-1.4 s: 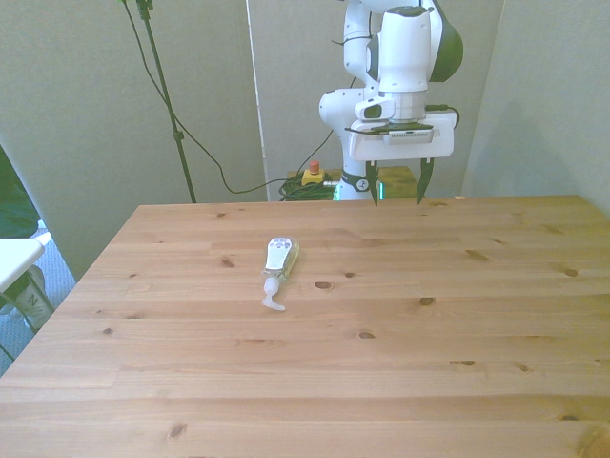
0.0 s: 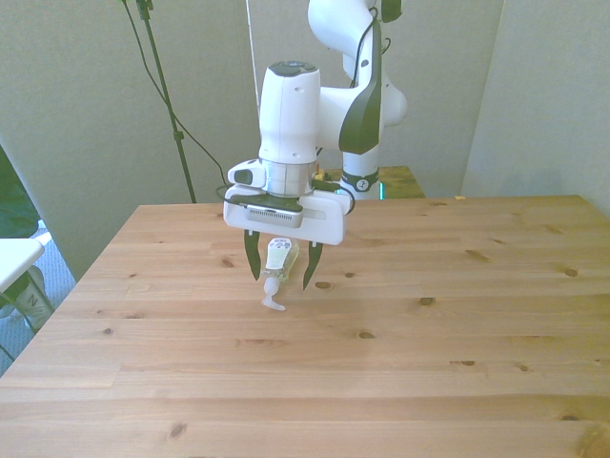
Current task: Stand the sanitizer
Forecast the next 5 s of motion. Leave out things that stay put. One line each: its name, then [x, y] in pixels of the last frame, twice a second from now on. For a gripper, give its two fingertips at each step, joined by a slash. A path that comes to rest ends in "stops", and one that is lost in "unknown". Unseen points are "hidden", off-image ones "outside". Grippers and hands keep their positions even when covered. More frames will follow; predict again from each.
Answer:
clear sanitizer pump bottle: [279, 267] [279, 267] [279, 267] [283, 270] [291, 276] [303, 281] [325, 286] [331, 303] [327, 327] [325, 343] [324, 347]
gripper: [262, 271]/[304, 280] [252, 288]/[293, 297] [247, 290]/[286, 299] [250, 298]/[277, 304] [257, 299]/[271, 302] [280, 291]/[281, 292] [307, 268]/[308, 269] [310, 279]/[311, 280] [319, 289]/[320, 290] [314, 304]/[315, 305] [317, 304]/[319, 306]

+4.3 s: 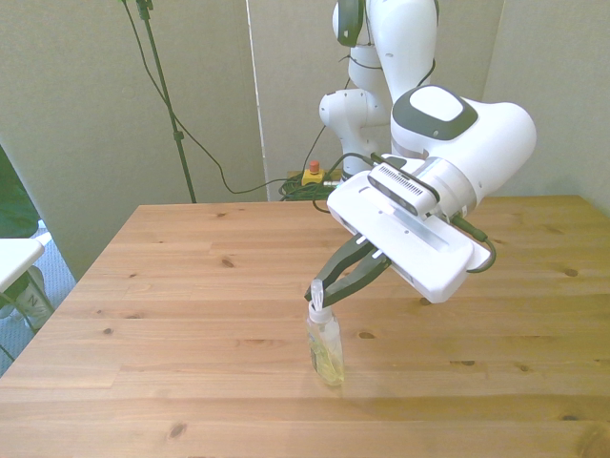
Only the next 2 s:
gripper: [316, 298]/[317, 299] [315, 304]/[316, 305] [318, 295]/[330, 308] [326, 293]/[355, 320] [352, 272]/[403, 299]

